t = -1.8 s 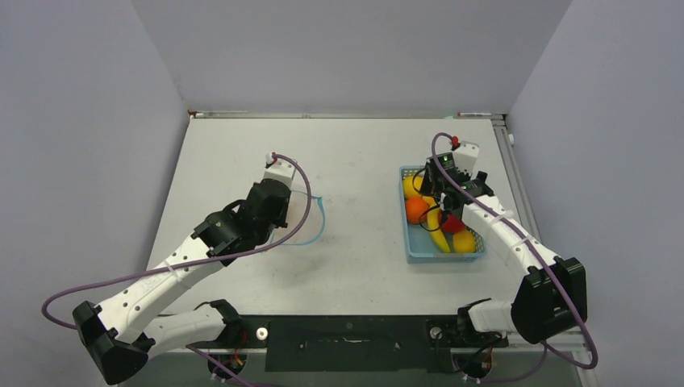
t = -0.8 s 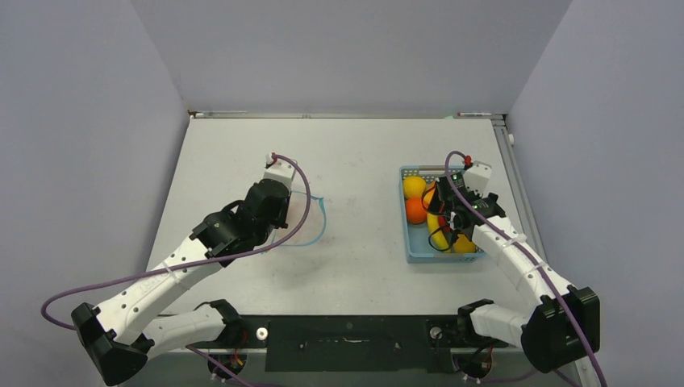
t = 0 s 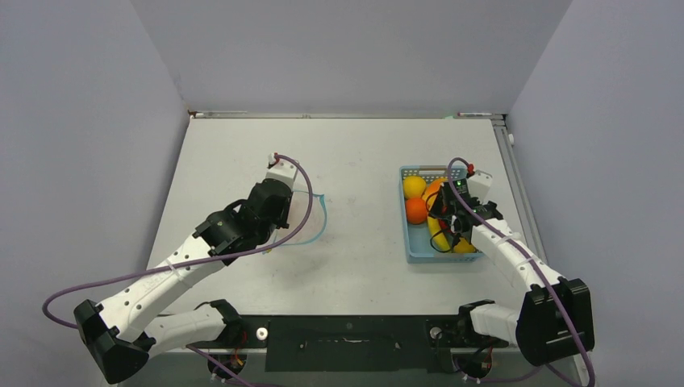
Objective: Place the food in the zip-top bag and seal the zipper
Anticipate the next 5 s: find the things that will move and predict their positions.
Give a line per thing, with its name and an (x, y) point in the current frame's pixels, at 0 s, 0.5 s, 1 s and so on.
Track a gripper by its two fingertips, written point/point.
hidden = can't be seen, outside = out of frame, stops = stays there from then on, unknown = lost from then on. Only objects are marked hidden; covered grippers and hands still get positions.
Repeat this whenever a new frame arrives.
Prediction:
red apple: (449, 222) (450, 221) (453, 207) (430, 195) (393, 194) (367, 199) (332, 215) (308, 227) (300, 226) (292, 223) (284, 220)
robot's right gripper: (441, 213)/(472, 226) (444, 212)/(467, 223) (447, 206)/(470, 217) (418, 189)/(442, 195) (383, 193)/(407, 193) (358, 202)/(381, 198) (327, 218)/(347, 209) (301, 234)/(321, 223) (290, 229)/(310, 219) (286, 228)/(313, 215) (305, 212)/(335, 200)

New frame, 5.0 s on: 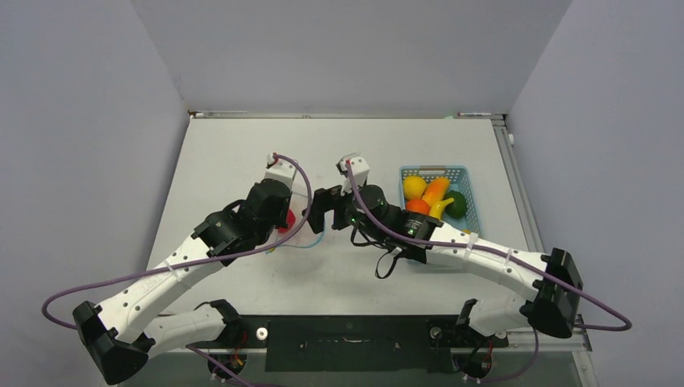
round yellow fruit: (415, 187) (415, 187) (415, 187) (415, 187) (415, 187) (414, 187) (413, 185) (411, 182) (409, 178) (381, 186) (343, 204)
robot's right gripper: (303, 213)/(333, 201) (343, 206)/(377, 199) (389, 190)/(418, 190) (410, 183)/(435, 187) (410, 181)/(435, 187) (406, 180)/(432, 187) (407, 178)/(426, 184) (408, 177)/(427, 183) (407, 165)/(427, 171) (377, 170)/(399, 171) (327, 197)/(346, 192)

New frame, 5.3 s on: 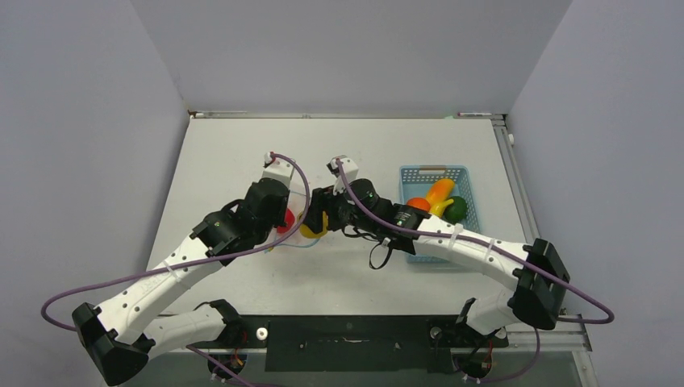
clear zip-top bag: (292, 220) (291, 219) (288, 218) (286, 218) (286, 218) (287, 219) (287, 220) (287, 220) (286, 220) (292, 213) (300, 204)
red apple: (283, 220) (282, 219) hidden hidden (285, 222) (281, 223) (278, 223) (277, 223) (277, 223) (287, 218) (301, 210)
round yellow fruit: (313, 224) (297, 222) (283, 225) (272, 230) (268, 233) (265, 235) (264, 235) (264, 235) (264, 235) (272, 230) (282, 224)
robot's left gripper: (276, 203)/(278, 203) (277, 202)/(279, 203) (277, 201)/(279, 202) (275, 201)/(277, 201) (274, 201)/(275, 201) (273, 201)/(275, 201) (273, 201)/(275, 201) (274, 201)/(275, 201) (274, 201)/(276, 201) (271, 200)/(272, 200) (265, 191)/(267, 191)
robot's right gripper: (303, 217)/(322, 210) (286, 216)/(305, 211) (274, 216)/(292, 214) (266, 221)/(282, 222) (261, 223)/(285, 225) (270, 217)/(296, 217) (297, 212)/(324, 211) (313, 225)/(336, 225) (310, 233)/(318, 233) (314, 224)/(317, 223) (327, 191)/(329, 190)

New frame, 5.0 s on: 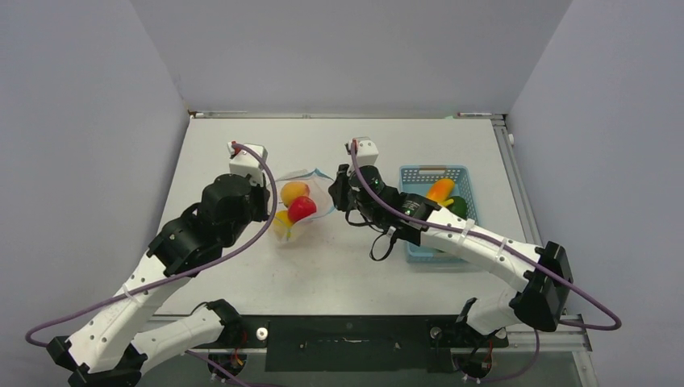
clear zip-top bag: (300, 203) (312, 215) (315, 212) (305, 221) stops
red apple: (302, 210) (319, 217) (324, 217) (307, 229) stops
round yellow fruit: (283, 223) (301, 227) (307, 235) (287, 245) (285, 245) stops
yellow-orange peach: (295, 193) (307, 204) (311, 201) (294, 214) stops
robot's left gripper: (266, 191)/(268, 192) (281, 214)/(282, 214) (279, 193)/(281, 193) (279, 196)/(281, 196) (282, 205)/(283, 205) stops
robot's right gripper: (330, 189)/(333, 189) (347, 202)/(350, 202) (351, 184)/(354, 184) (346, 199)/(349, 199) (343, 197)/(357, 195) (369, 167)/(391, 165) (412, 164)/(435, 168) (412, 187)/(434, 190) (408, 195)/(432, 199) (409, 201)/(433, 205) (413, 202)/(431, 205)

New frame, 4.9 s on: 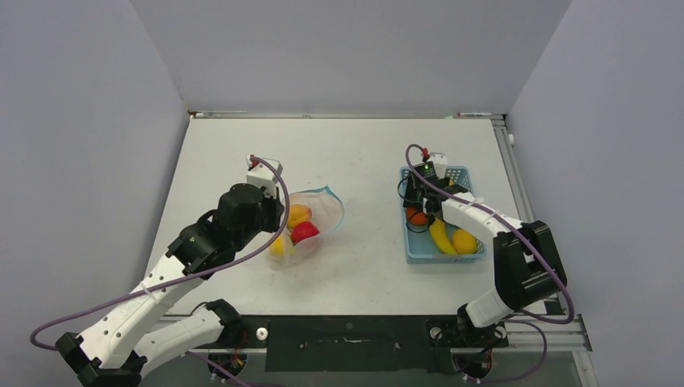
orange: (417, 214) (420, 216) (417, 203) (401, 186) (368, 212) (335, 238) (351, 246) (367, 253) stops
robot's right gripper: (412, 202)/(431, 205) (415, 204)/(433, 207) (419, 189)/(437, 192) (397, 173)/(416, 175) (360, 174)/(364, 174) (347, 174)/(361, 171) (351, 198)/(375, 195) (355, 224)/(387, 221) (352, 242)/(384, 237) (350, 244)/(381, 240) (350, 251)/(382, 245)

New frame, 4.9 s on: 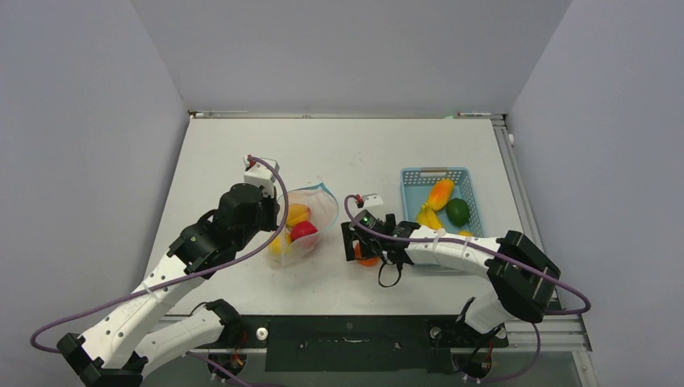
orange: (368, 253) (368, 249) (367, 224) (347, 207) (317, 206) (305, 219) (297, 221) (292, 222) stops
robot's right gripper: (350, 251)/(381, 244) (358, 251)/(382, 246) (352, 225)/(377, 220) (335, 198)/(362, 192) (304, 204)/(329, 194) (292, 216)/(317, 207) (283, 219)/(309, 209) (278, 220)/(309, 207) (294, 210)/(326, 198) (354, 190)/(391, 186) (405, 184)/(441, 188)

